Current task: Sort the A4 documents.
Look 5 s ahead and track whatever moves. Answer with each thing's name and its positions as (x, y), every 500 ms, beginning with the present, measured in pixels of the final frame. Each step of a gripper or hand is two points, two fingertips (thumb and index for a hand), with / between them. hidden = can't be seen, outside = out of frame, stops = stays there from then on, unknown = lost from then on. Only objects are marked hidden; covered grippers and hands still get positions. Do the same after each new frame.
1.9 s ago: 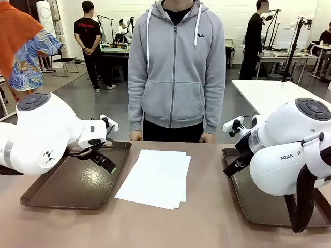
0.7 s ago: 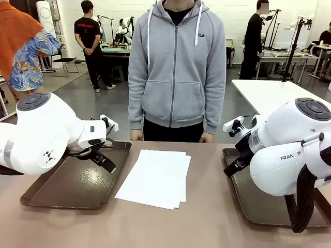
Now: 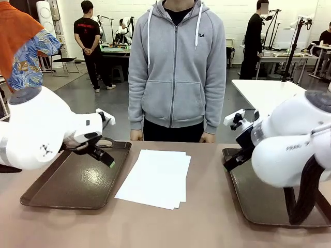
robot's left gripper: (112, 164)/(95, 154) (92, 133)/(79, 124) (62, 115)/(51, 108) (50, 126)/(42, 116) (34, 130)/(25, 119) (38, 128)/(30, 116) (37, 130)/(29, 119) (37, 133)/(30, 121) stops
robot's right gripper: (243, 157)/(225, 168) (273, 132)/(258, 142) (300, 117)/(287, 123) (305, 115)/(293, 118) (309, 113)/(298, 116) (311, 113)/(299, 116) (318, 114)/(305, 116) (323, 117)/(310, 119) (324, 128)/(311, 132) (324, 131)/(312, 136) (325, 130)/(312, 135)

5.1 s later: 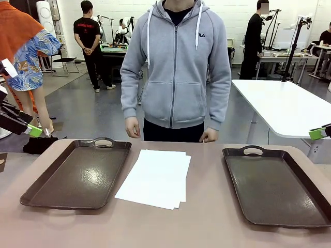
white A4 paper sheet: (154, 177) (154, 177) (153, 176) (157, 164) (164, 145) (171, 126) (171, 123) (171, 120) (170, 118) (167, 116) (165, 116)
hand on the left: (139, 136)/(136, 138) (156, 148)/(138, 154) (152, 153)/(134, 157) (150, 147)/(136, 148) (153, 132)/(143, 134) (156, 118)/(150, 120) (154, 117)/(148, 119) (153, 115)/(147, 117) (152, 114)/(146, 116) (150, 113)/(144, 115) (149, 113)/(143, 115)
hand on the right: (200, 141)/(205, 142) (190, 145)/(197, 152) (187, 147)/(194, 156) (188, 140)/(195, 148) (190, 128)/(196, 133) (192, 116)/(197, 119) (191, 115)/(196, 117) (189, 113)/(194, 116) (196, 116)/(203, 119) (240, 133)/(254, 141) (266, 144)/(284, 153)

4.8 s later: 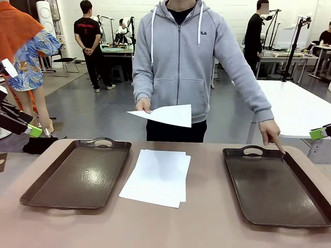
white A4 paper sheet: (165, 115) (164, 118) (162, 120) (159, 121) (160, 121) (162, 121) (165, 122) (166, 121) stops
hand on the right: (266, 144)/(284, 153) (266, 144)/(284, 152) (266, 143)/(284, 151) (263, 142)/(281, 150) (262, 141)/(280, 149) (264, 141)/(281, 148) stops
robot's right gripper: (326, 130)/(313, 135) (326, 130)/(313, 135) (326, 130)/(313, 135) (326, 130)/(313, 135) (306, 137)/(292, 140) (249, 146)/(236, 138) (218, 145)/(208, 128) (199, 141)/(191, 120) (192, 135)/(186, 114) (190, 136)/(184, 115) (185, 134)/(180, 117)

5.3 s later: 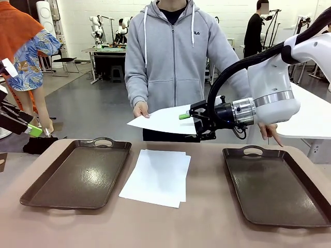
white A4 paper sheet: (167, 120) (168, 119) (166, 123) (164, 126) (166, 129) (170, 132) (174, 135) (200, 139) (233, 143) (259, 150) (261, 166)
hand on the left: (148, 117)/(142, 119) (150, 117)/(144, 118) (150, 117)/(144, 119) (147, 115)/(142, 120) (146, 122)/(141, 126) (146, 130)/(140, 133) (145, 138)/(139, 140) (143, 140)/(138, 143) (141, 141)/(137, 144) stops
robot's right gripper: (184, 132)/(180, 119) (181, 127)/(181, 126) (181, 126)/(181, 126) (180, 125)/(180, 125) (181, 125)/(181, 125) (181, 125)/(181, 125) (181, 125)/(181, 125) (221, 118)/(221, 118) (260, 122)/(260, 122) (263, 135)/(263, 135) (267, 151)/(267, 151)

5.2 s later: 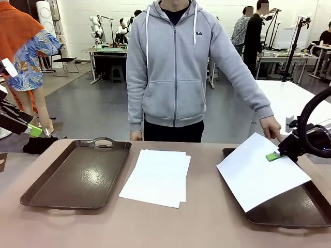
white A4 paper sheet: (262, 172) (262, 171) (261, 174) (267, 177) (270, 179) (270, 181) (271, 181) (272, 180) (274, 180) (275, 180) (271, 181)
hand on the right: (268, 140)/(284, 146) (268, 141)/(285, 148) (269, 143)/(286, 149) (266, 142)/(284, 149) (265, 142)/(282, 150) (265, 141)/(283, 149) (267, 140)/(285, 148) (268, 140)/(287, 147) (248, 138)/(262, 144) (223, 136)/(231, 140) (203, 135)/(206, 139)
robot's right gripper: (268, 160)/(268, 160) (273, 164)/(273, 164) (272, 165)/(272, 165) (278, 168)/(278, 168) (281, 173)/(280, 173) (282, 175)/(282, 174) (284, 177)/(282, 175) (289, 179)/(281, 170) (304, 181)/(290, 169) (308, 185)/(292, 174) (302, 176)/(285, 168)

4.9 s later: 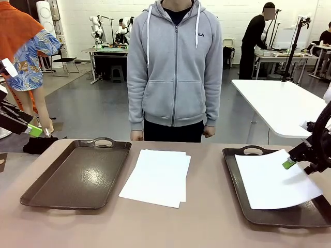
white A4 paper sheet: (277, 180) (266, 182) stops
robot's right gripper: (302, 177)/(286, 168) (307, 179)/(288, 173) (311, 177)/(291, 171) (310, 177)/(291, 171) (310, 177)/(291, 171) (310, 177)/(291, 171) (311, 176)/(291, 170) (322, 155)/(304, 155) (290, 129)/(287, 135) (274, 108)/(275, 118) (270, 114)/(268, 124)

